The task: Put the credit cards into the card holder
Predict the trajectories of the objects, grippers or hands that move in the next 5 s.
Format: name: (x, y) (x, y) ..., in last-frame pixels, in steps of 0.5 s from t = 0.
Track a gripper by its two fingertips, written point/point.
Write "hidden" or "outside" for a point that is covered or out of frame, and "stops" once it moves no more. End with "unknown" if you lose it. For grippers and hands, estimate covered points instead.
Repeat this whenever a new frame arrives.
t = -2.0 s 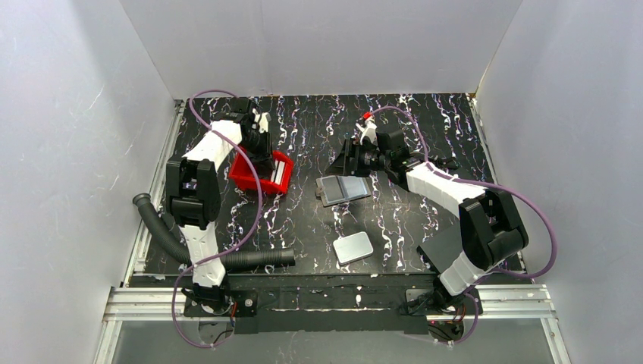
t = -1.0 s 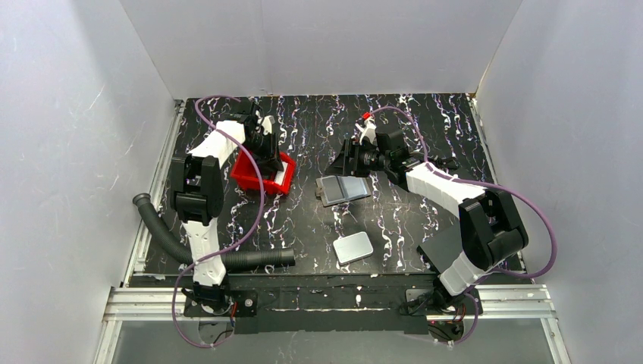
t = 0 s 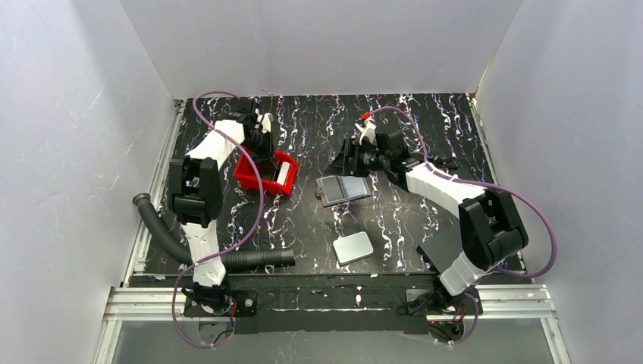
black credit card: (273, 169) (269, 167) (263, 148) (281, 126) (316, 132) (323, 132) (324, 134) (329, 155) (335, 182) stops
robot's left gripper: (277, 168)/(277, 168) (269, 165)/(269, 165) (254, 136)/(254, 136) (281, 122)/(281, 122) (311, 131)/(311, 131) (313, 135)/(317, 131) (322, 138)/(322, 138) (334, 171)/(334, 171) (335, 185)/(335, 185) stops
robot's right gripper: (325, 171)/(338, 172) (324, 171)/(336, 172) (324, 170)/(337, 170) (314, 154)/(320, 157) (322, 140)/(323, 142) (329, 138)/(329, 138) (333, 140)/(334, 143) (362, 170)/(371, 175) (364, 183)/(367, 184) (363, 181)/(365, 182) (362, 182)/(362, 183)

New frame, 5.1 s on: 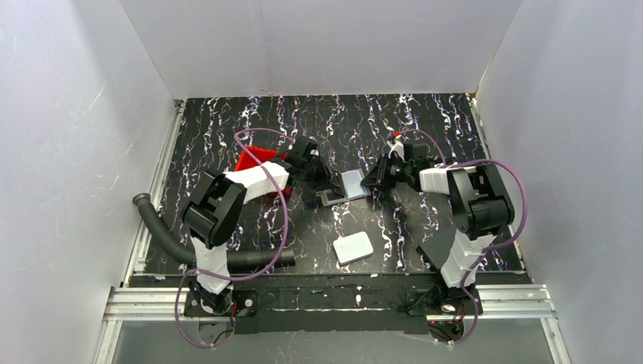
robot's left gripper: (338, 185)/(338, 185) (338, 189)/(338, 189) (337, 189)/(337, 189) (339, 185)/(339, 185) (339, 186)/(339, 186) (333, 191)/(343, 185) (334, 190)/(350, 183) (330, 190)/(349, 183) (336, 187)/(356, 181) (339, 188)/(359, 182) (339, 192)/(358, 186)

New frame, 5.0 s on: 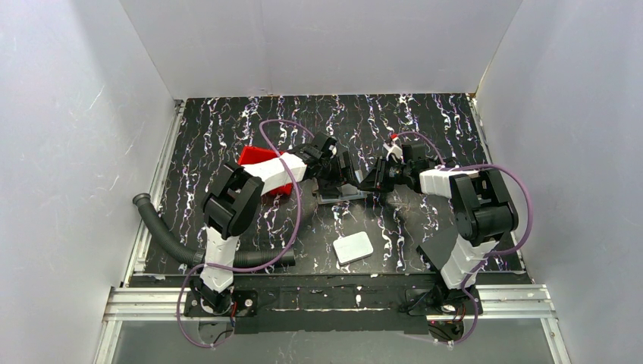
grey open card holder: (341, 187) (341, 187) (340, 187) (339, 187) (337, 187) (336, 187) (335, 186) (333, 186) (329, 183) stops
robot's left gripper: (339, 193)/(358, 186) (339, 192)/(357, 185) (339, 192)/(358, 185) (337, 192)/(357, 184) (318, 188)/(331, 183) (315, 204)/(321, 202) (316, 203)/(322, 201) (314, 191)/(322, 189) (307, 188)/(316, 186) (304, 189)/(315, 186) (284, 178)/(306, 171)
robot's right gripper: (358, 186)/(359, 187) (357, 186)/(359, 187) (355, 188)/(357, 189) (353, 187)/(356, 189) (350, 187)/(354, 189) (346, 189)/(350, 191) (342, 186)/(345, 188) (332, 179)/(335, 181) (323, 177)/(326, 179) (314, 165)/(319, 167) (321, 180)/(328, 182)

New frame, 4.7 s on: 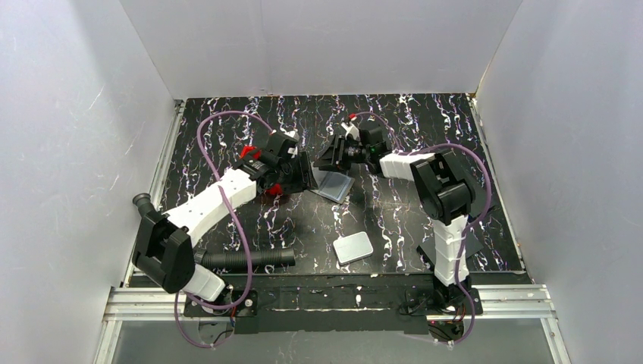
robot's left gripper: (303, 188)/(315, 186) (282, 177)/(304, 169) (260, 164)/(282, 153) (263, 166)/(282, 159) (281, 171)/(294, 165) (286, 171)/(292, 168) (278, 174)/(298, 163) (286, 175)/(293, 172) (286, 172)/(286, 172) (275, 175)/(288, 171) (275, 174)/(286, 170)
robot's right gripper: (314, 164)/(319, 167) (321, 182)/(328, 184) (335, 185)/(342, 186) (341, 181)/(348, 182) (342, 179)/(349, 180) (343, 182)/(350, 183) (343, 183)/(350, 184) (342, 181)/(349, 182) (339, 181)/(345, 182) (300, 181)/(309, 183) (293, 177)/(304, 181)

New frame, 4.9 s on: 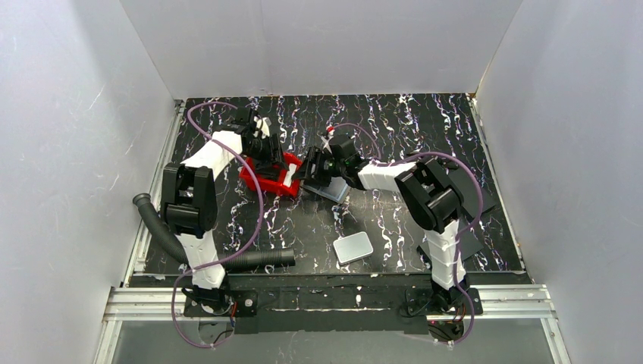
robot's right gripper: (293, 177)/(304, 182) (290, 176)/(296, 179) (284, 176)/(292, 180) stops

